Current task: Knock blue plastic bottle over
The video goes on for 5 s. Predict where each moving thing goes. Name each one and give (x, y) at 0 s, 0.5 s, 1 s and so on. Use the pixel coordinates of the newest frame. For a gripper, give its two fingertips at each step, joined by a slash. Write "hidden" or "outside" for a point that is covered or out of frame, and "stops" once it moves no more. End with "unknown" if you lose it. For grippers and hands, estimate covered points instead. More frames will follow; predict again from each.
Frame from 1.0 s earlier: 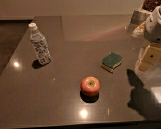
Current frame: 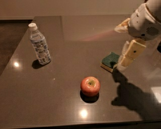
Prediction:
clear plastic bottle with blue label: (41, 46) (41, 46) (41, 46) (41, 46) (41, 46) (41, 46) (44, 43) (48, 39) (55, 33) (62, 36) (68, 39)
robot gripper with tan fingers: (120, 69)/(115, 29) (94, 64)/(94, 27) (64, 57)/(72, 23) (48, 55)/(61, 24) (31, 52)/(50, 24) (27, 51)/(47, 28) (32, 47)/(48, 31) (43, 43)/(50, 33) (51, 35)/(56, 29) (57, 39)/(60, 32) (62, 42)/(64, 35)

